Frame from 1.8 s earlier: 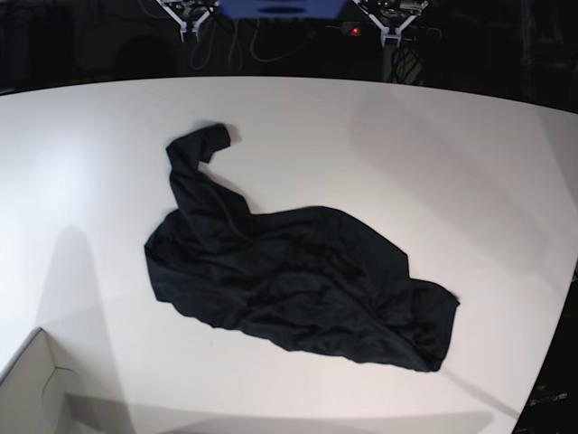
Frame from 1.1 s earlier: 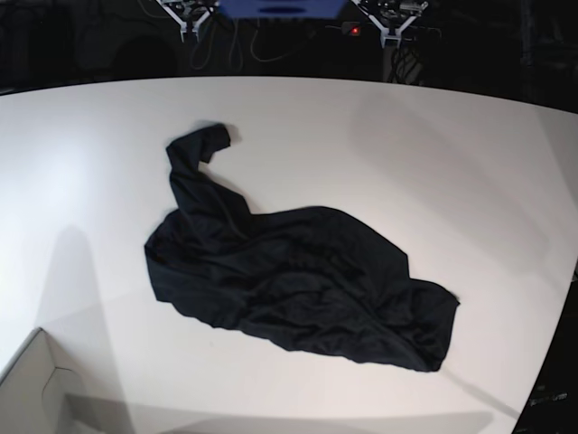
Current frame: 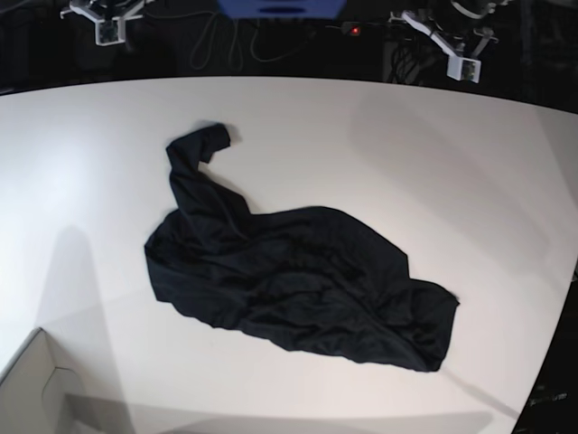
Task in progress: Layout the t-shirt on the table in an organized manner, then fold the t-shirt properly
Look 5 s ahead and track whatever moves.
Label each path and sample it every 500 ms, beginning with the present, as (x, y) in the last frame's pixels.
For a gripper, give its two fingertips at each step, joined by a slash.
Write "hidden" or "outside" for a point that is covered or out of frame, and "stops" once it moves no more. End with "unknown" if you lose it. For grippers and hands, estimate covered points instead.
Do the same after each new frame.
black long-sleeved t-shirt: (294, 275) (294, 275) (294, 275) (294, 275) (298, 276) (320, 254) (346, 228) (353, 222) (358, 219) stops
robot's left gripper: (422, 64)/(421, 64) (465, 161)/(465, 161) (475, 234)/(443, 245) (419, 262)/(389, 270) (415, 266)/(412, 267) (488, 212)/(488, 213) (511, 164)/(510, 165) (525, 162)/(521, 166) (503, 210)/(482, 224) (417, 225)/(396, 238) (386, 237)/(360, 244)
robot's right gripper: (128, 50)/(127, 50) (133, 114)/(131, 114) (140, 132)/(116, 134) (143, 127)/(119, 128) (142, 127)/(118, 128) (142, 131)/(118, 132) (160, 143)/(136, 145) (200, 150)/(167, 155) stops

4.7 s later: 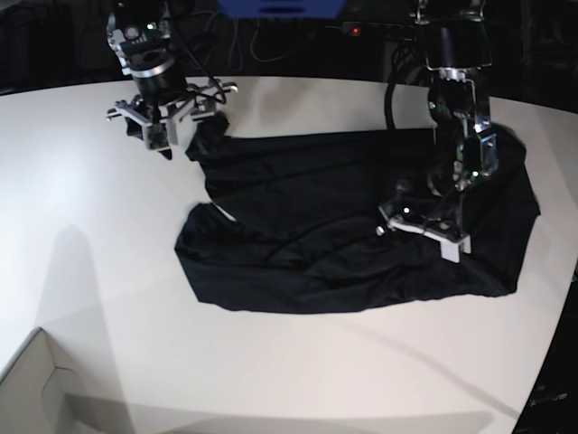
black long-sleeved t-shirt: (359, 218) (359, 218) (359, 218) (359, 218) (360, 219) (361, 225) (361, 231) stops
robot's left gripper: (402, 230)/(380, 241) (383, 225)/(357, 233) (382, 221)/(362, 227) (378, 248)/(377, 248) (397, 309)/(397, 309) (411, 419)/(410, 419) (440, 385)/(426, 395) (477, 264)/(453, 278) (501, 203)/(480, 217) (508, 196)/(487, 211) (508, 195)/(487, 210)
robot's right gripper: (202, 149)/(170, 154) (200, 149)/(167, 154) (198, 148)/(166, 154) (197, 149)/(165, 155) (197, 140)/(166, 146) (180, 118)/(149, 123) (184, 112)/(153, 117) (180, 161)/(148, 165) (220, 213)/(190, 221) (259, 215)/(232, 230) (260, 227)/(233, 243)

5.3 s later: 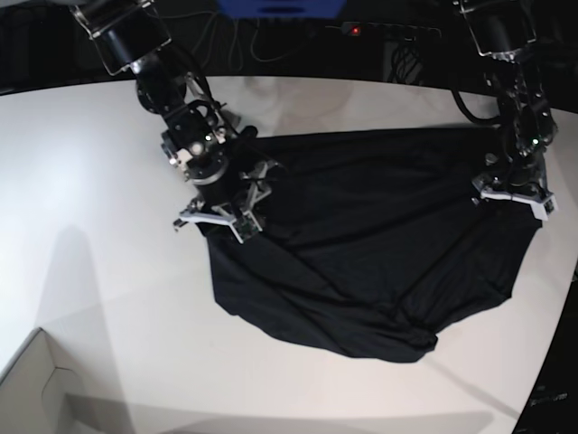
black long-sleeved t-shirt: (362, 232) (362, 232) (355, 236) (351, 240) (352, 239) (352, 238) (352, 238) (352, 236) (352, 234) (350, 233) (347, 232)
robot's left gripper: (508, 195)/(487, 210) (508, 195)/(487, 210) (514, 190)/(493, 204) (518, 186)/(497, 200) (520, 185)/(498, 199) (523, 184)/(502, 198) (534, 194)/(512, 208) (536, 209)/(514, 223) stops
robot's right gripper: (258, 225)/(231, 240) (244, 247)/(242, 248) (176, 368)/(174, 369) (157, 429)/(155, 430) (172, 415)/(150, 420) (200, 305)/(165, 316) (223, 174)/(191, 183) (224, 140)/(190, 149) (213, 182)/(181, 189) (231, 186)/(199, 196) (216, 202)/(214, 203)

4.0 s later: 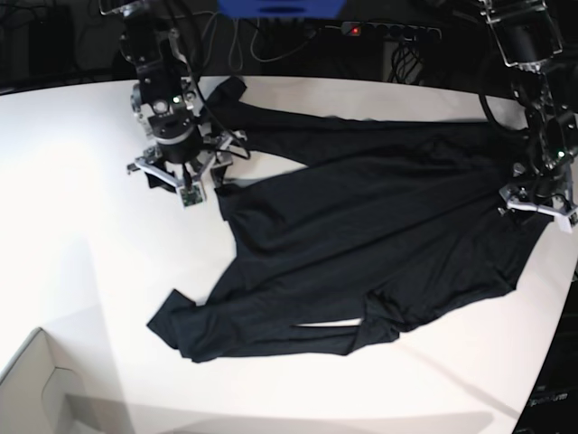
black long-sleeved t-shirt: (352, 234) (350, 233) (347, 232) (344, 231) (340, 228) (330, 222) (322, 217) (315, 212) stops
robot's left gripper: (536, 208)/(514, 222) (536, 207)/(514, 222) (535, 207)/(514, 222) (536, 208)/(514, 222) (537, 208)/(516, 223) (556, 211)/(535, 227) (559, 236)/(536, 251) (559, 219)/(537, 235) (571, 237)/(551, 255) (562, 260)/(543, 277) (544, 258)/(523, 273)
robot's right gripper: (213, 183)/(181, 191) (230, 187)/(199, 197) (215, 202)/(214, 202) (172, 224)/(170, 224) (215, 152)/(213, 152) (151, 162)/(150, 162) (143, 149)/(142, 149) (111, 152)/(94, 155) (105, 162)/(75, 159) (285, 133)/(251, 144) (379, 103)/(350, 127)

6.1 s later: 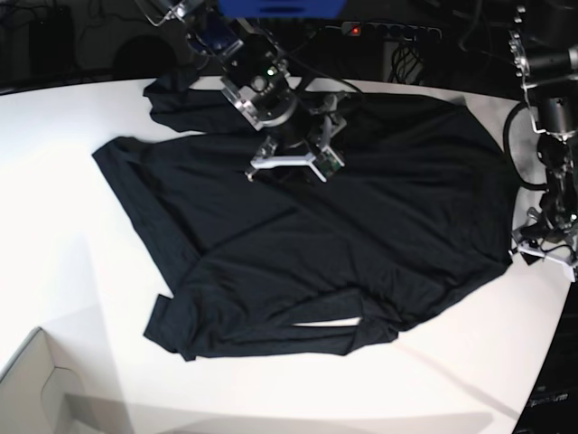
black long-sleeved t-shirt: (315, 212) (315, 212) (315, 212) (315, 212) (314, 212) (297, 214) (257, 220) stops
robot's left gripper: (545, 245)/(523, 258) (539, 239)/(516, 252) (537, 232)/(515, 245) (530, 231)/(508, 244) (529, 231)/(506, 244) (500, 242)/(478, 255) (462, 282)/(438, 295) (499, 263)/(474, 274) (551, 242)/(529, 257) (538, 235)/(516, 250) (513, 232)/(490, 244)
robot's right gripper: (336, 160)/(310, 180) (310, 175)/(284, 193) (264, 206)/(236, 217) (233, 226)/(204, 233) (286, 198)/(258, 210) (231, 223)/(203, 232) (168, 243)/(139, 246) (266, 219)/(235, 230) (355, 170)/(330, 193) (367, 152)/(347, 177) (378, 148)/(361, 174)

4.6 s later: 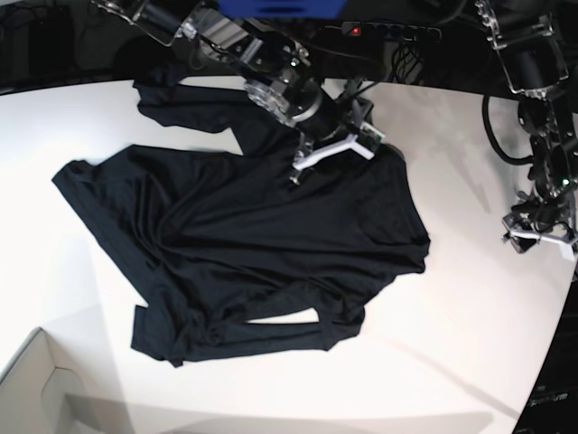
black long-sleeved t-shirt: (253, 221) (253, 221) (253, 221) (253, 221) (252, 221) (252, 226) (251, 239) (250, 252) (268, 276) (295, 299) (312, 312)
robot's left gripper: (538, 235)/(516, 250) (508, 232)/(484, 243) (458, 243)/(432, 252) (436, 251)/(411, 261) (399, 262)/(389, 265) (413, 297)/(412, 297) (420, 390)/(418, 390) outside outside outside outside
robot's right gripper: (371, 149)/(353, 175) (378, 147)/(361, 174) (365, 159)/(363, 161) (365, 159)/(363, 161) (364, 160)/(363, 162) (371, 170)/(369, 173) (342, 222)/(340, 224) (333, 299)/(330, 301) (301, 359)/(298, 361) (349, 418)/(346, 420) (217, 381)/(213, 382)

